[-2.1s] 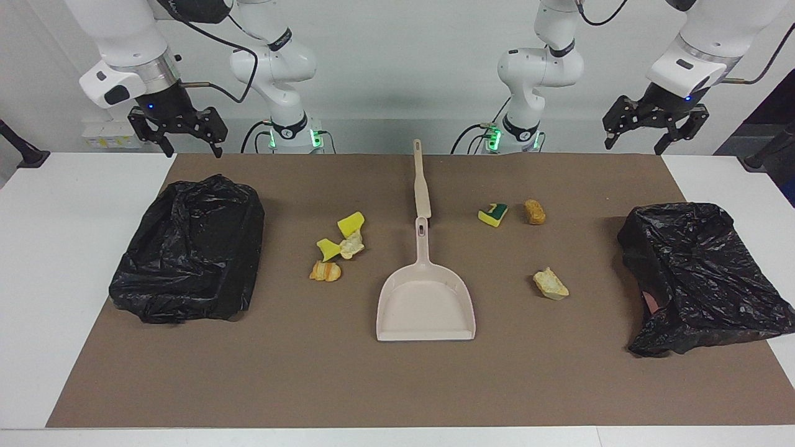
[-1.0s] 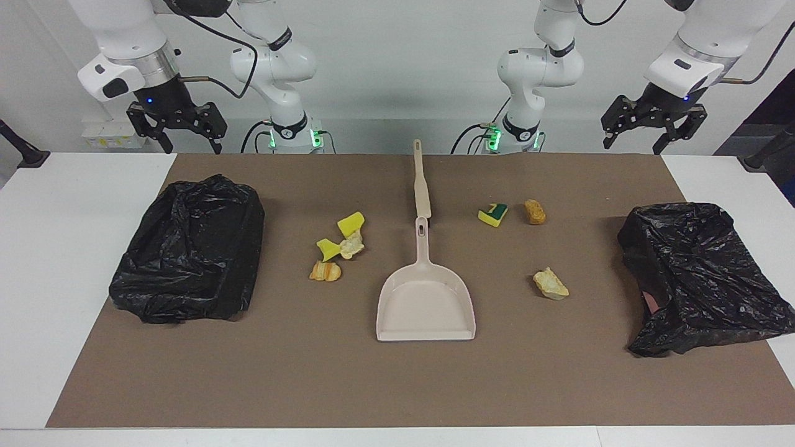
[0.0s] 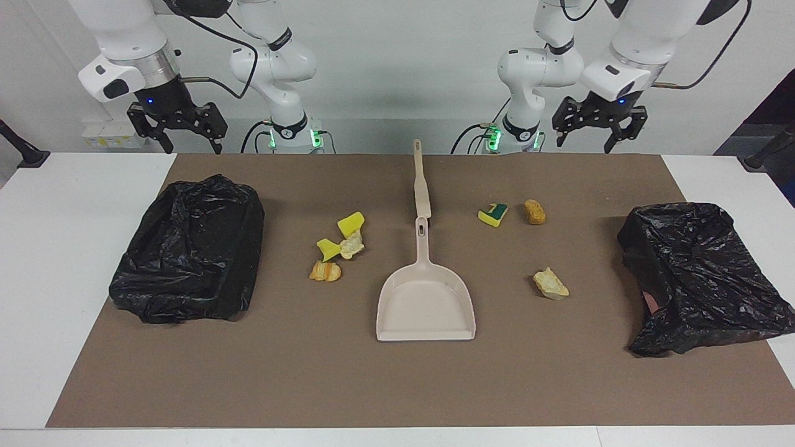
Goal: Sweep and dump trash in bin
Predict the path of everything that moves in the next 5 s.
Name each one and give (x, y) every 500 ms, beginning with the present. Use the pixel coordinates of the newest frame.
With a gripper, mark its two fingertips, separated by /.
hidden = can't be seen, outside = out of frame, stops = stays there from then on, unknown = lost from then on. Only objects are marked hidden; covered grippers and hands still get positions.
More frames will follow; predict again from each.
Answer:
beige hand brush: (421, 186) (421, 186) (421, 186) (421, 186) (421, 186) (419, 187) (454, 202) (539, 251) (569, 283) (578, 293) (569, 275)
pale bread chunk with striped crust: (550, 284) (550, 284) (550, 284) (550, 284) (550, 284) (550, 284) (550, 284) (550, 284) (550, 284) (550, 283) (538, 270)
robot's left gripper: (514, 147)/(554, 151) (446, 148)/(480, 153) (407, 149)/(436, 153) (405, 157)/(432, 160) (410, 161)/(425, 162) (419, 162)/(427, 162) (483, 179)/(492, 180) (546, 211)/(556, 214) (590, 253)/(601, 258) (614, 271)/(623, 278) (604, 253)/(610, 260)
robot's right gripper: (172, 151)/(217, 151) (173, 151)/(218, 151) (173, 149)/(218, 150) (176, 150)/(221, 150) (177, 150)/(222, 150) (179, 148)/(224, 148) (223, 159)/(268, 158) (330, 210)/(370, 212) (402, 243)/(439, 245) (405, 248)/(439, 249) (411, 250)/(430, 249)

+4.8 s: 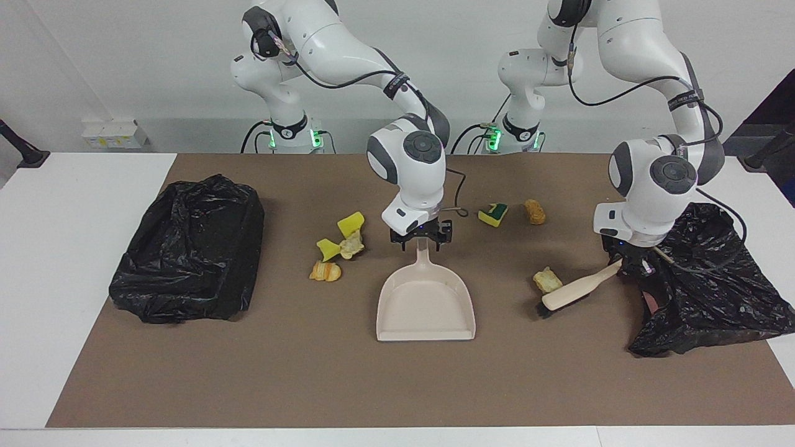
beige dustpan: (425, 296) (425, 294) (427, 268) (419, 240) (422, 222) (432, 218) (434, 219) (434, 219) (432, 220) (432, 220) (425, 222)
beige hand brush: (578, 289) (552, 247) (542, 222) (562, 210) (569, 205) (557, 207) (511, 212) (462, 203) (478, 207) stops
green and yellow sponge piece: (493, 215) (493, 215) (493, 215) (493, 215) (493, 215) (493, 215) (476, 214) (437, 203) (432, 205) (432, 205) (426, 207)
brown bread nugget: (534, 211) (534, 211) (534, 211) (534, 211) (534, 211) (532, 212) (495, 215) (449, 212) (448, 216) stops
pale bread chunk with striped crust: (549, 282) (518, 249) (504, 233) (504, 234) (504, 235) (504, 235) (490, 236) (443, 236) (437, 237) (437, 237) (431, 239)
robot's left gripper: (610, 263)/(617, 271) (590, 228)/(596, 236) (566, 192)/(573, 198) (570, 163)/(580, 165) (558, 165)/(567, 163) (529, 176)/(537, 174) (488, 182)/(496, 181) (456, 172)/(465, 173) (463, 174)/(471, 174) (475, 169)/(484, 169) (471, 165)/(480, 166)
robot's right gripper: (406, 249)/(434, 249) (415, 249)/(427, 248) (393, 221)/(404, 216) (362, 212)/(367, 203) (379, 214)/(380, 204) (393, 212)/(393, 203) (394, 212)/(394, 203) (394, 212)/(394, 203) (392, 213)/(393, 204) (390, 214)/(391, 205) (341, 209)/(344, 200)

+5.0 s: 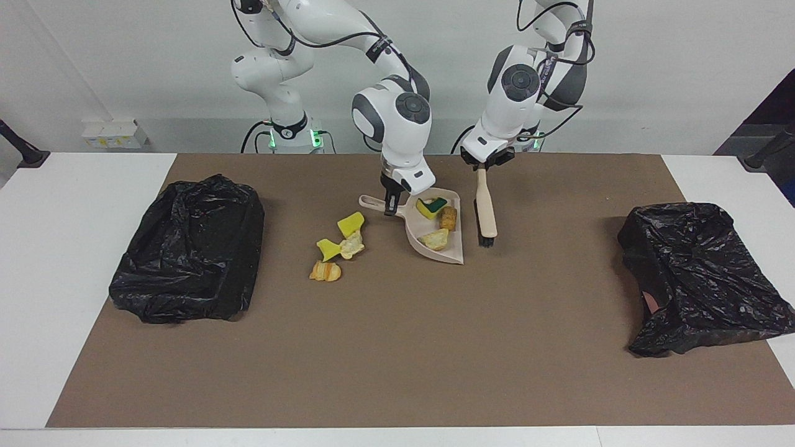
beige dustpan: (429, 222) (364, 219) (216, 198) (186, 194) (164, 192) (156, 194) (155, 197) (157, 195) (178, 190) (233, 188) (290, 192)
beige hand brush: (484, 206) (475, 195) (449, 168) (441, 168) stops
green and yellow sponge piece: (430, 207) (372, 201) (232, 179) (202, 180) (179, 181) (172, 186) (179, 196) (192, 206) (199, 214) (200, 223) (201, 228)
brown bread nugget: (448, 219) (387, 215) (242, 193) (217, 192) (222, 214) (216, 216) stops
pale bread chunk with striped crust: (435, 240) (363, 236) (210, 216) (192, 217) (188, 220) (207, 234) (217, 245) (220, 251) stops
robot's left gripper: (472, 166)/(481, 167) (451, 145)/(459, 146) (438, 139)/(445, 139) (430, 142)/(438, 142) (421, 142)/(448, 144) (460, 158)/(493, 162) (518, 176)/(559, 182) (577, 146)/(622, 152) (593, 140)/(639, 145) (596, 139)/(642, 144) (600, 139)/(646, 144)
robot's right gripper: (346, 210)/(349, 201) (236, 174)/(244, 165) (130, 169)/(139, 160) (110, 172)/(115, 162) (111, 179)/(113, 167) (99, 175)/(101, 164) (102, 171)/(105, 160) (115, 172)/(118, 161) (118, 145)/(121, 133) (150, 132)/(156, 122) (249, 150)/(259, 144)

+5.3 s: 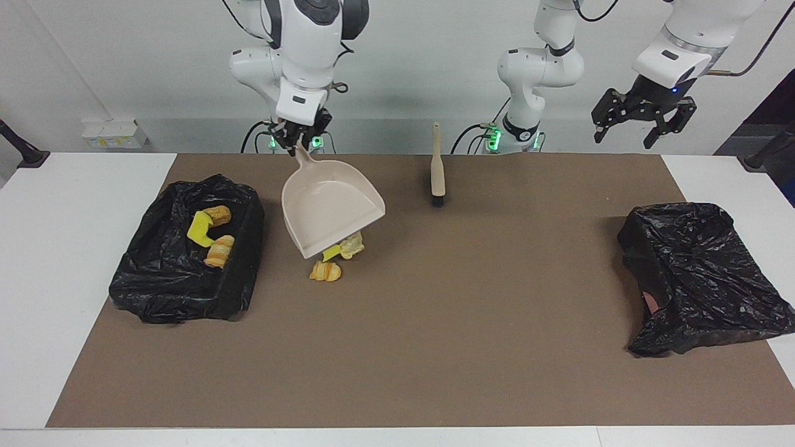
beige dustpan: (329, 201) (423, 257) (454, 286) (458, 290) (458, 291) (458, 291) (458, 291) (459, 291) (460, 292) (450, 278) (440, 258)
beige hand brush: (437, 169) (437, 169) hidden hidden (437, 169) (437, 169) (437, 169) (437, 169) (437, 169) (410, 176) (377, 185)
robot's left gripper: (600, 139)/(646, 144) (600, 139)/(646, 144) (599, 138)/(645, 143) (604, 143)/(650, 147) (564, 179)/(607, 184) (488, 215)/(527, 218) (437, 236)/(471, 236) (440, 241)/(460, 241) (457, 245)/(469, 246) (484, 232)/(493, 239) (480, 226)/(485, 235)
robot's right gripper: (327, 162)/(339, 159) (412, 204)/(424, 204) (446, 237)/(457, 237) (441, 242)/(465, 241) (431, 202)/(466, 199) (423, 148)/(454, 144) (425, 147)/(453, 145) (424, 148)/(450, 146) (432, 149)/(440, 149) (422, 148)/(430, 148) (364, 160)/(372, 160)

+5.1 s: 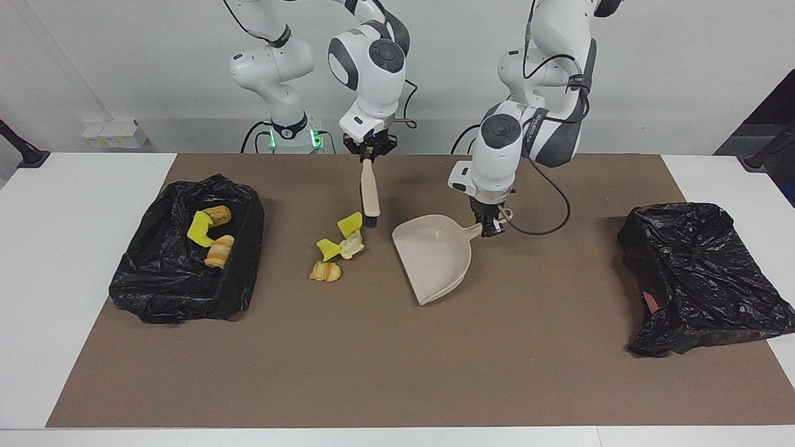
beige dustpan: (437, 253) (427, 240) (421, 230) (423, 228) (424, 227) (429, 224) (445, 223) (462, 226) (584, 218) (622, 221) (722, 237)
beige hand brush: (369, 187) (327, 221) (315, 242) (349, 233) (385, 221) (395, 208) (376, 194) (379, 184) (414, 180) stops
yellow sponge piece: (350, 223) (350, 223) (352, 221) (365, 214) (389, 207) (411, 205) (429, 207) (447, 209) (562, 200) (598, 203) (690, 218)
small yellow sponge piece: (328, 248) (328, 248) (339, 246) (366, 237) (401, 231) (426, 230) (435, 229) (451, 232) (581, 223) (625, 225) (713, 243)
pale bread chunk: (352, 245) (352, 245) (361, 240) (383, 231) (412, 223) (433, 221) (448, 225) (465, 228) (588, 218) (625, 221) (720, 232)
orange striped croissant piece: (325, 271) (325, 271) (341, 267) (371, 258) (408, 250) (434, 245) (444, 246) (460, 250) (593, 243) (638, 244) (735, 261)
robot's left gripper: (477, 223)/(482, 232) (465, 210)/(469, 219) (461, 205)/(466, 213) (464, 202)/(469, 210) (465, 202)/(470, 210) (471, 204)/(474, 212) (493, 213)/(495, 222) (552, 213)/(555, 222) (641, 201)/(647, 210) (723, 201)/(734, 209) (783, 210)/(793, 220)
robot's right gripper: (348, 167)/(357, 167) (285, 205)/(295, 204) (295, 217)/(304, 216) (342, 203)/(350, 202) (393, 189)/(401, 187) (376, 171)/(384, 169) (365, 164)/(374, 164) (395, 146)/(403, 146) (410, 155)/(418, 155) (412, 163)/(419, 162) (404, 165)/(425, 164)

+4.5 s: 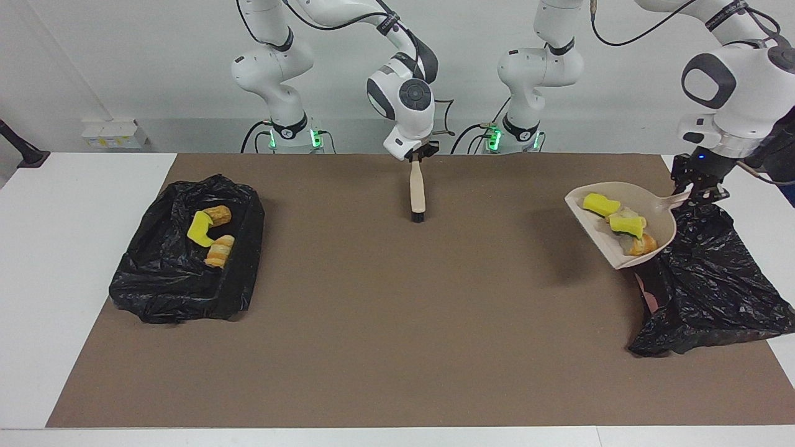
beige dustpan: (625, 221) (730, 238) (737, 235) (755, 215) (760, 211) (720, 217) (673, 232) (562, 267) (480, 285) (460, 288) (431, 296)
yellow sponge piece: (600, 204) (697, 220) (703, 216) (715, 200) (719, 198) hidden (708, 223) stops
small yellow sponge piece: (627, 225) (720, 244) (720, 242) (683, 256) (678, 258) (682, 262) hidden (686, 264) stops
pale bread chunk: (627, 221) (727, 233) (730, 232) (695, 239) (690, 241) hidden hidden (691, 241) stops
orange striped croissant piece: (641, 245) (743, 262) (744, 258) (710, 261) stops
robot's left gripper: (730, 201)/(740, 210) (785, 209)/outside outside outside outside outside (696, 197)/(707, 206) (559, 219)/(571, 224) (467, 233)/(479, 235) (429, 246)/(440, 246) (415, 248)/(433, 249)
robot's right gripper: (412, 163)/(419, 163) (403, 166)/(426, 164) (393, 180)/(423, 178) (358, 206)/(393, 206) (257, 210)/(299, 212) (188, 162)/(233, 165) (181, 154)/(226, 156) stops

